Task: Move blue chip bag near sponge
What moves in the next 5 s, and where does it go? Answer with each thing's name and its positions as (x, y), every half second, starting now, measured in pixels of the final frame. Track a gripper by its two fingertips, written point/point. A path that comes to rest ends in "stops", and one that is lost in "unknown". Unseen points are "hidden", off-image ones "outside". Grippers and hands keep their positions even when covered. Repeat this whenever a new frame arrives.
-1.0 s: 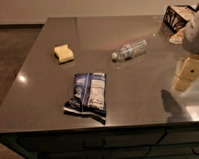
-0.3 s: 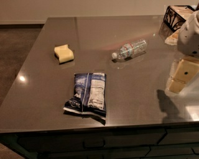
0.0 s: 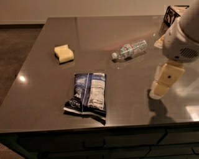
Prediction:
blue chip bag: (88, 94) (88, 94) (88, 94) (88, 94) (86, 92) (84, 88) (81, 84) (72, 75) (65, 65) (61, 62) (59, 67)
robot gripper with beige fingers: (156, 96)/(155, 45) (130, 104)/(137, 53) (112, 112)/(123, 62) (99, 120)/(110, 72) (93, 116)/(102, 78) (90, 106)/(96, 83) (87, 96)/(90, 88) (78, 83)/(80, 77) (71, 73)/(73, 67) (66, 70)/(68, 64) (63, 71)/(68, 57)

